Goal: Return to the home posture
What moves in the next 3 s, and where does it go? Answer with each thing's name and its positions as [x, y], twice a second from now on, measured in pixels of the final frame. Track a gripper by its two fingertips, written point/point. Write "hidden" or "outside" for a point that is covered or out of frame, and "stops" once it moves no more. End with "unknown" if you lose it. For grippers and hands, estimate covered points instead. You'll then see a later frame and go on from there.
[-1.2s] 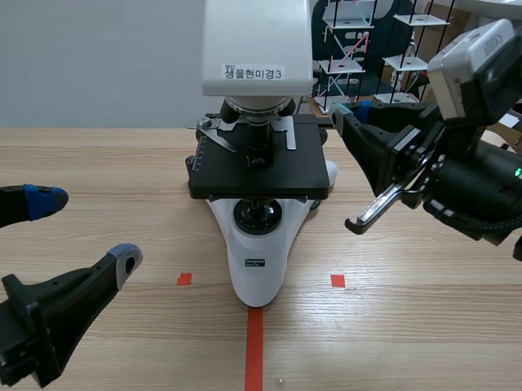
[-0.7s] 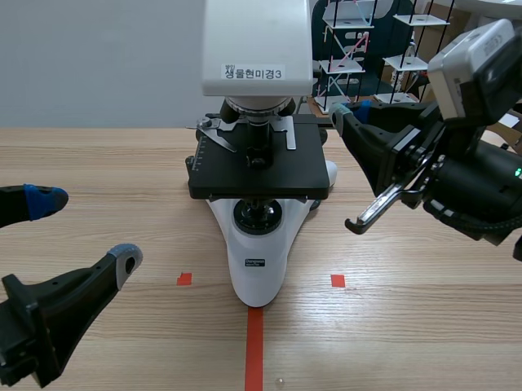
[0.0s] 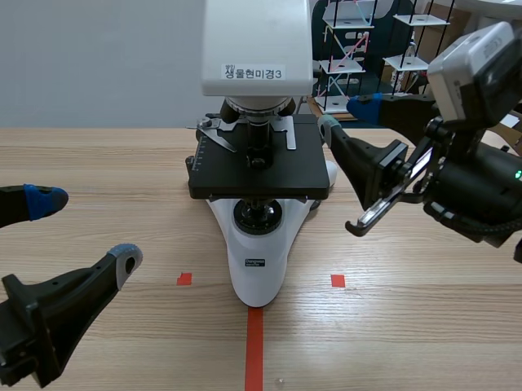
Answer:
robot's right gripper: [341, 126]/[368, 108] [343, 218]/[411, 162] [389, 263]/[461, 201] [398, 275]/[471, 212] stops

